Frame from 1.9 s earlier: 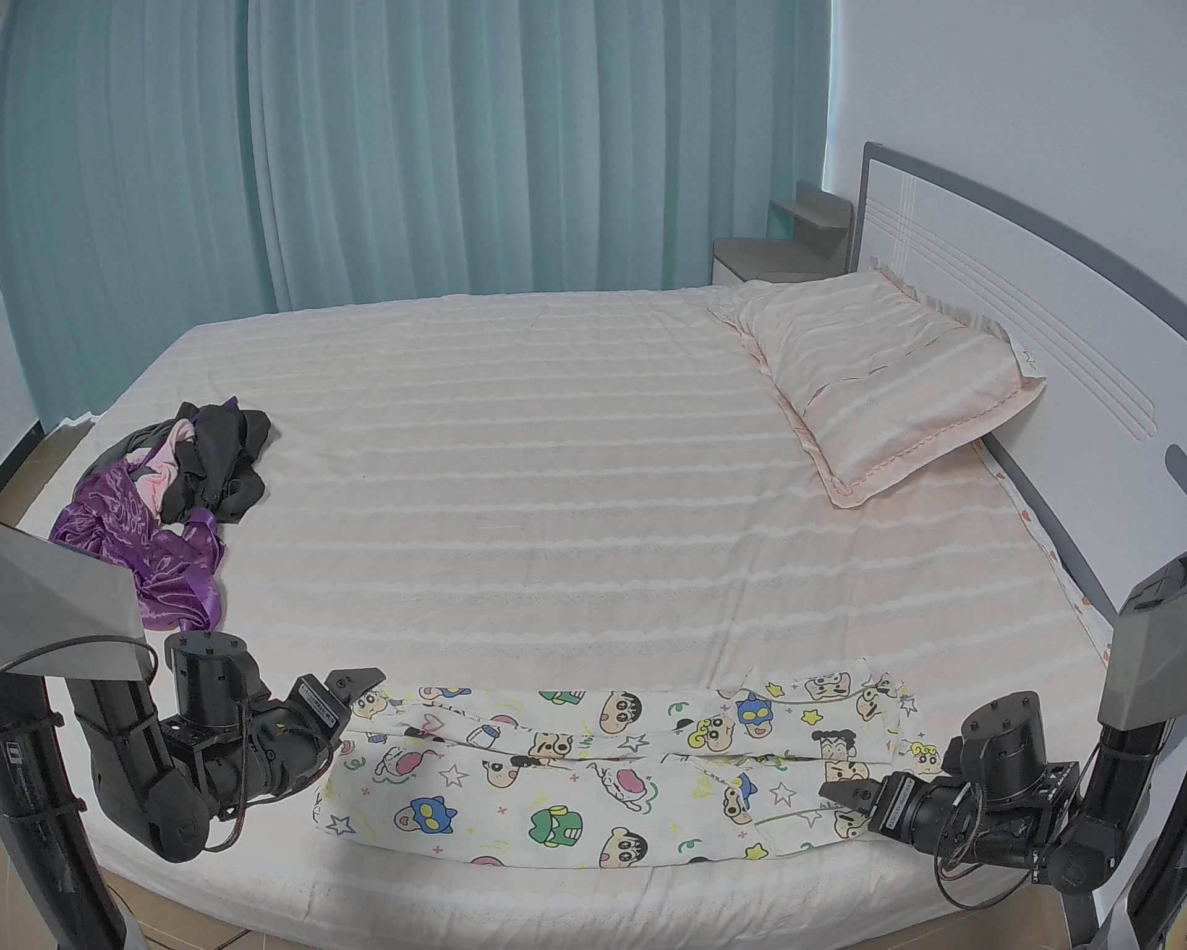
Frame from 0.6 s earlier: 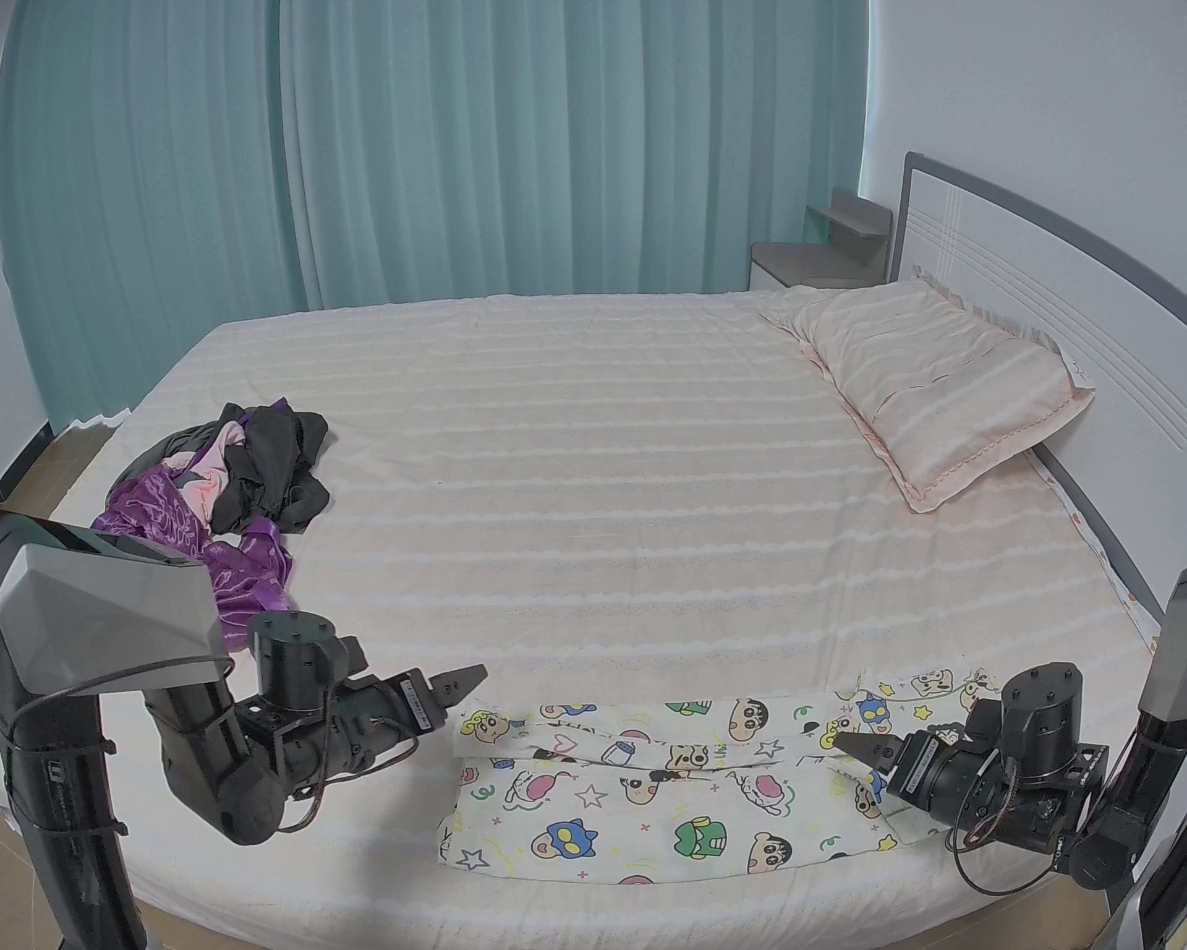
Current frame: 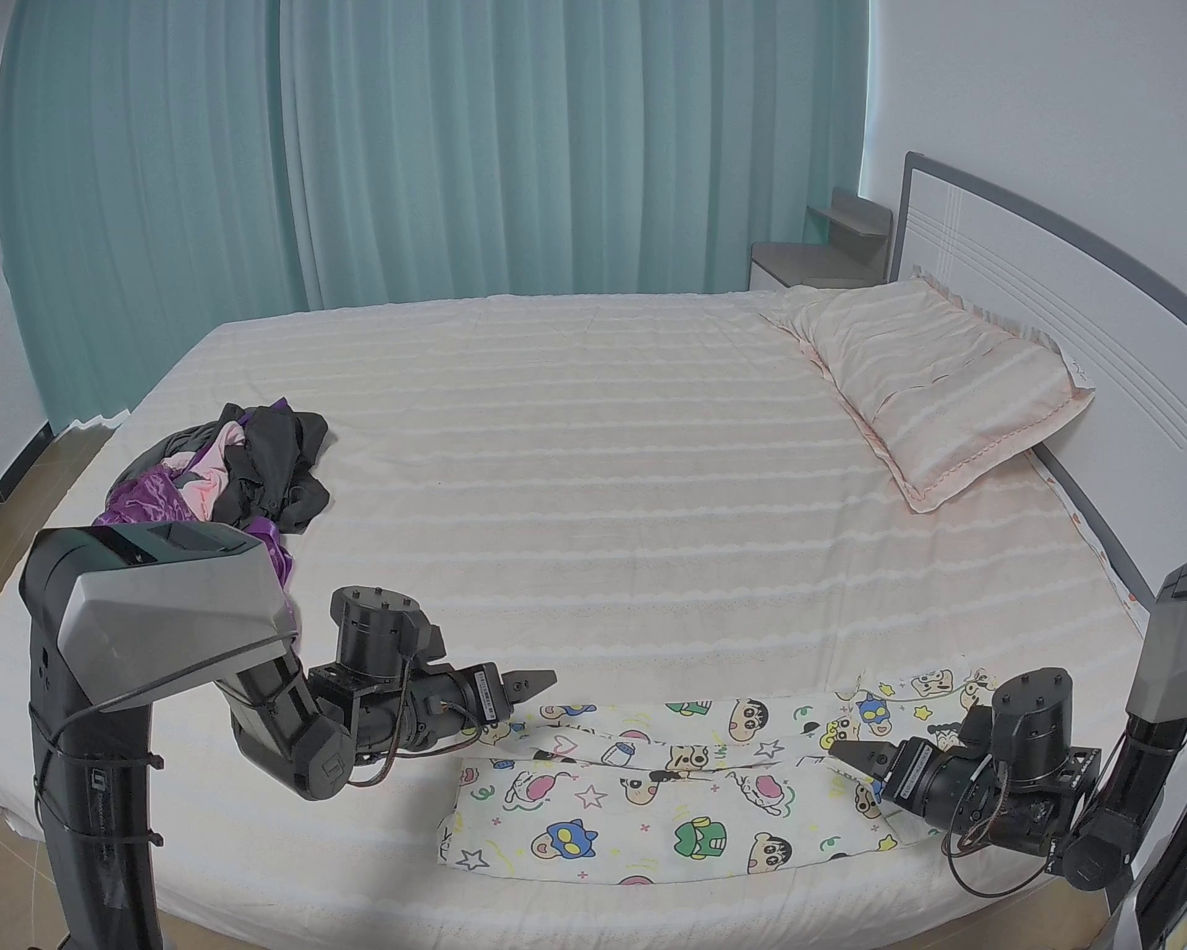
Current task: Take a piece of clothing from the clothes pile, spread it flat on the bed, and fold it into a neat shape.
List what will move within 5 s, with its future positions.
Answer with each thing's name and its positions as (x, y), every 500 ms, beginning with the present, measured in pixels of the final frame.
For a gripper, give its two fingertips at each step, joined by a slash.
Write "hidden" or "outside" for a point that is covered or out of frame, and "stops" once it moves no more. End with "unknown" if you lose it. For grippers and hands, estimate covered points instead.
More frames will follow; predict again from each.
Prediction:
robot's left gripper: (479, 694)/(550, 676) (468, 719)/(541, 708) (489, 714)/(492, 713) (468, 748)/(471, 748) (461, 775)/(467, 776) (406, 764)/(476, 753) (450, 696)/(510, 660) (555, 734)/(625, 705) (535, 782)/(615, 775) (486, 753)/(564, 747) (422, 701)/(494, 684)

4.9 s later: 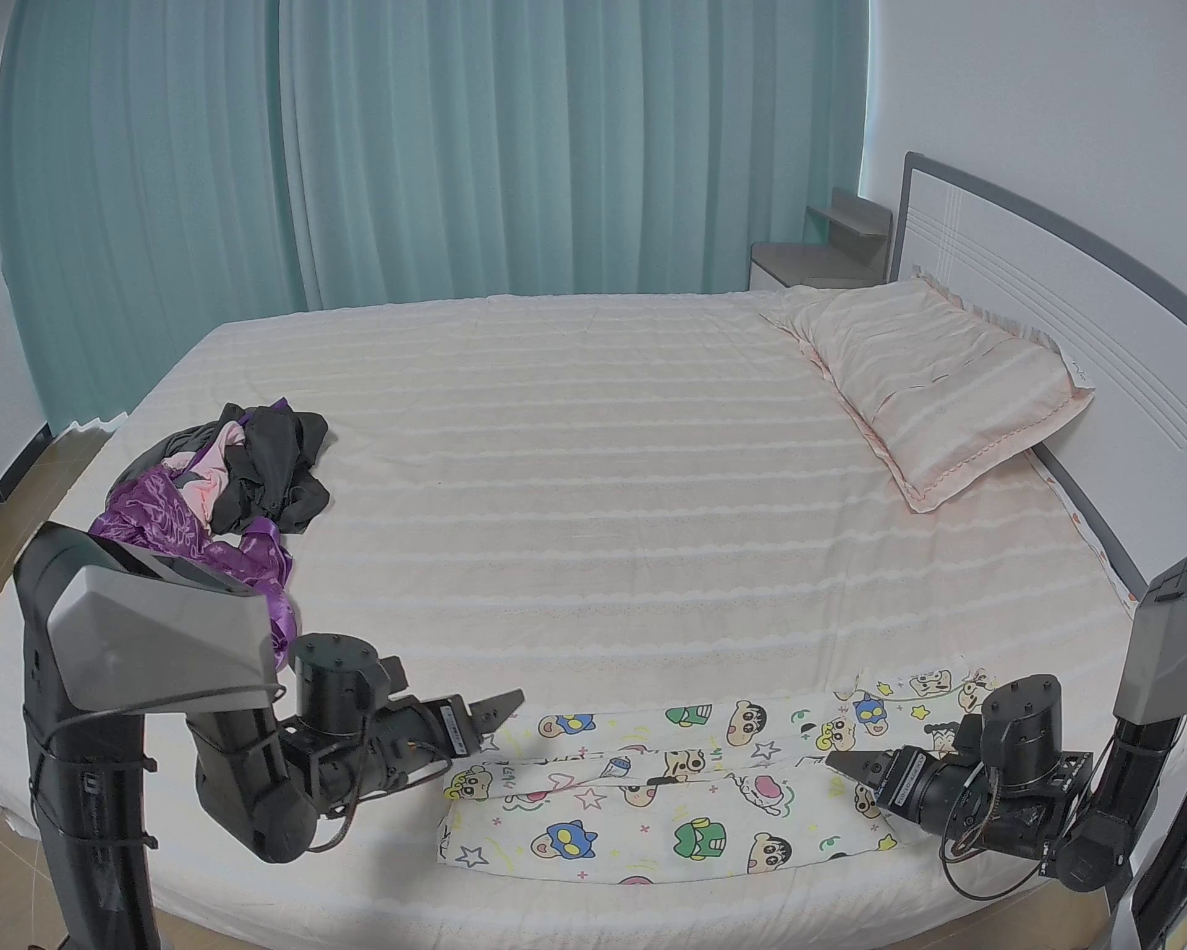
white cartoon-print garment: (731, 781) (731, 781) (731, 781) (723, 779) (702, 775) (670, 768) (542, 751) (473, 745) (526, 748) (563, 750) (589, 751)
robot's left gripper: (441, 707)/(515, 693) (408, 749)/(480, 734) (451, 781)/(530, 780) (476, 778)/(538, 777) (499, 776)/(505, 776) (422, 736)/(428, 735) (274, 679)/(277, 677) (194, 642)/(197, 639) (366, 644)/(371, 641) (617, 663)/(624, 661) (677, 652)/(684, 649)
robot's right gripper: (833, 758)/(891, 792) (833, 757)/(892, 791) (833, 756)/(891, 790) (835, 755)/(894, 788) (837, 751)/(896, 786) (841, 741)/(898, 778) stops

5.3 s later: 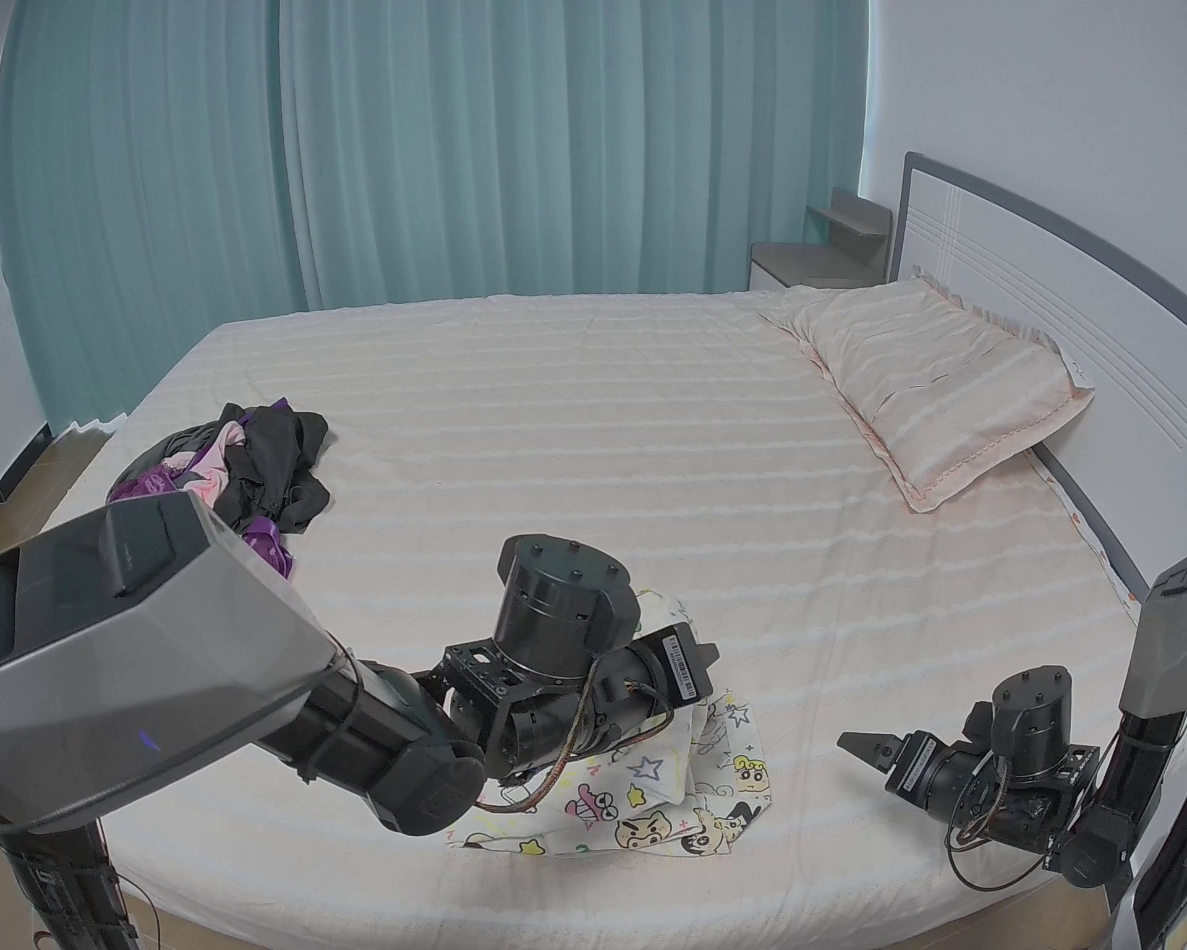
white cartoon-print garment: (605, 751) (612, 758) (614, 761) (614, 732) (620, 715) (670, 714) (712, 724) (715, 741) (718, 759) stops
robot's left gripper: (681, 659)/(708, 649) (606, 685)/(701, 649) (447, 734)/(526, 690) (409, 752)/(473, 695) (404, 747)/(461, 683) (385, 734)/(434, 666) (385, 738)/(434, 671) (388, 749)/(439, 684) (390, 755)/(441, 691) stops
robot's right gripper: (844, 739)/(901, 776) (844, 740)/(900, 777) (840, 744)/(898, 780) (833, 754)/(891, 788) (833, 754)/(891, 788) (820, 726)/(874, 765) (817, 730)/(872, 769) (832, 750)/(887, 788) (869, 784)/(871, 785) (876, 799)/(884, 802) (857, 762)/(926, 779)

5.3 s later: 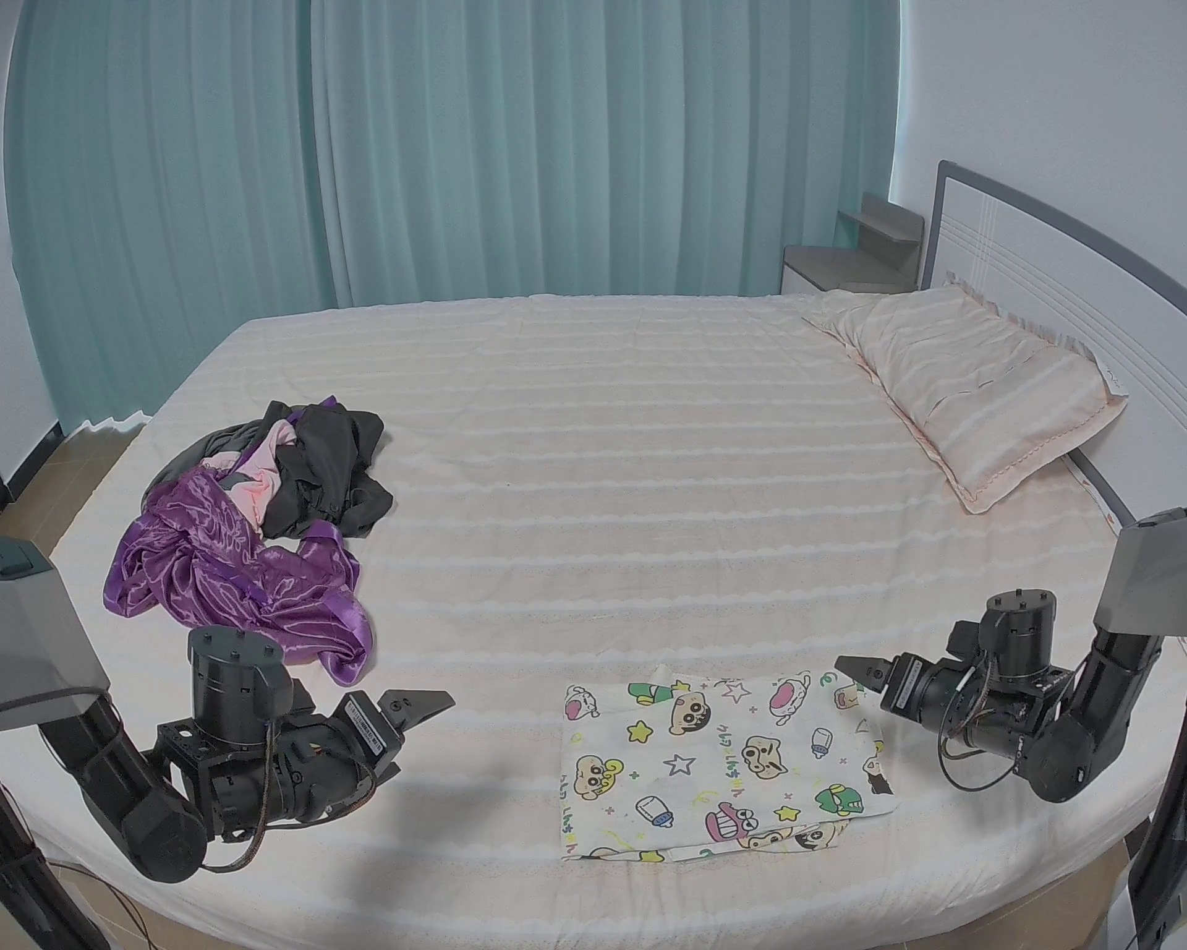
white cartoon-print garment: (721, 766) (721, 766) (721, 764) (721, 763) (717, 763) (696, 768) (666, 775) (658, 777) (657, 779) stops
robot's left gripper: (396, 763)/(448, 700) (407, 780)/(461, 718) (408, 783)/(461, 722) (407, 784)/(461, 724) (424, 791)/(481, 733) (435, 792)/(494, 736) (451, 770)/(525, 736) (484, 769)/(560, 743) (526, 762)/(536, 759) (523, 763)/(531, 760) (509, 769)/(517, 765)
robot's right gripper: (843, 664)/(901, 690) (821, 670)/(873, 694) (853, 678)/(855, 678) (861, 672)/(873, 678) (844, 670)/(896, 698) (843, 677)/(894, 703) (794, 715)/(849, 732) (757, 752)/(816, 761) (750, 758)/(775, 761) (761, 761)/(765, 761) (761, 760)/(765, 761)

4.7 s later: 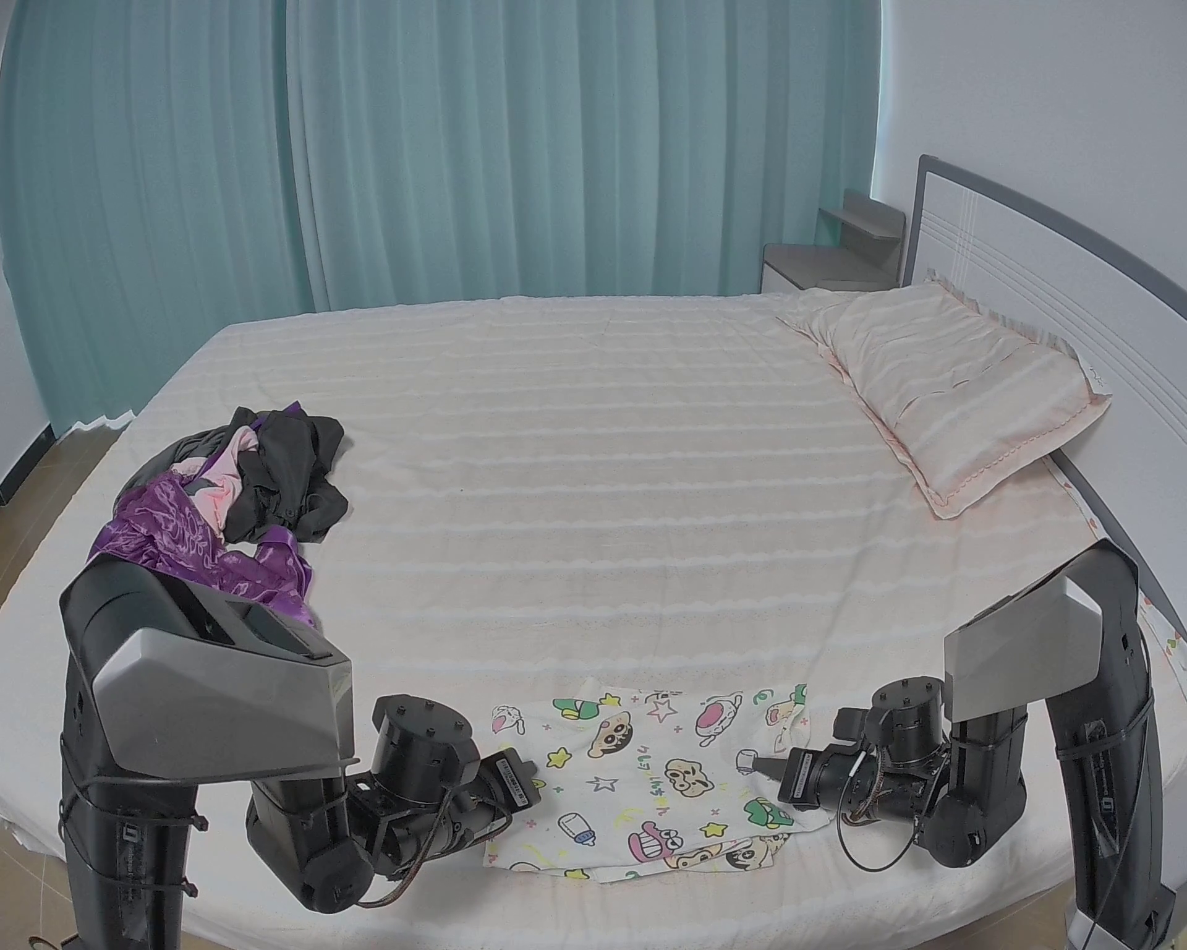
white cartoon-print garment: (653, 783) (650, 786) (648, 788) (646, 792) (646, 798) (649, 807) (651, 815) (651, 815) (663, 819) stops
robot's left gripper: (515, 767)/(523, 763) (503, 774)/(512, 771) (498, 779)/(507, 776) (498, 780)/(506, 776) (498, 783)/(506, 779) (485, 798)/(522, 782) (468, 771)/(526, 726) (457, 775)/(512, 728) stops
robot's right gripper: (760, 761)/(764, 761) (760, 761)/(764, 761) (761, 757)/(765, 758) (760, 762)/(764, 763) (761, 762)/(766, 763) (756, 769)/(783, 773) (781, 786)/(841, 788) (785, 833)/(835, 825) (820, 849)/(824, 849) (808, 855)/(843, 843) (783, 729)/(843, 734)

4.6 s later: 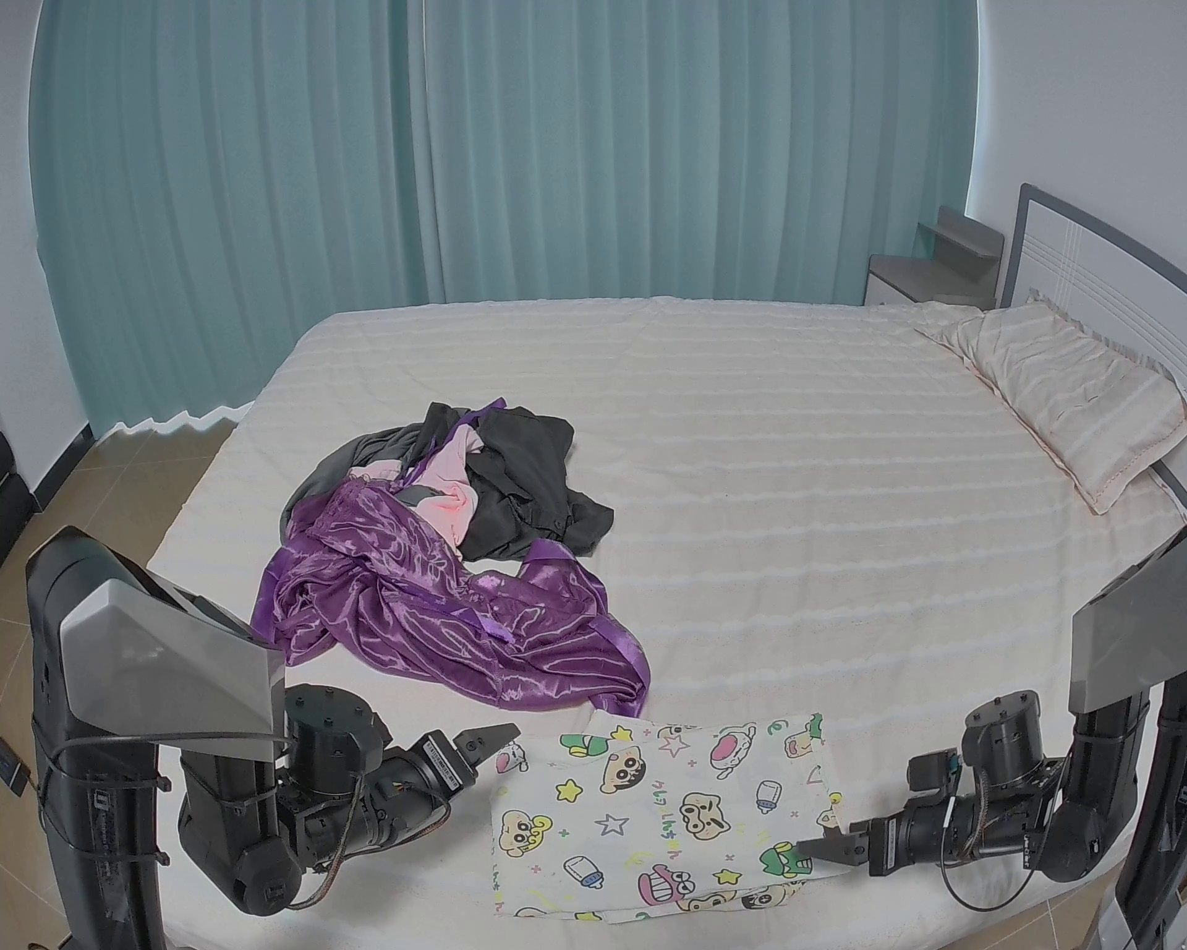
robot's left gripper: (458, 776)/(514, 730) (458, 776)/(514, 730) (458, 776)/(515, 730) (459, 777)/(515, 731) (458, 777)/(515, 731) (389, 678)/(444, 627) (217, 575)/(271, 524) (76, 635)/(127, 618) (9, 731)/(76, 755) (56, 780)/(138, 826) (66, 789)/(145, 832)
robot's right gripper: (801, 845)/(852, 828) (774, 717)/(834, 726) (785, 721)/(795, 723) (812, 707)/(815, 708) (801, 692)/(847, 707) (879, 606)/(930, 635) (1016, 604)/(1059, 626) (1088, 717)/(1130, 707) (1094, 825)/(1157, 777) stops

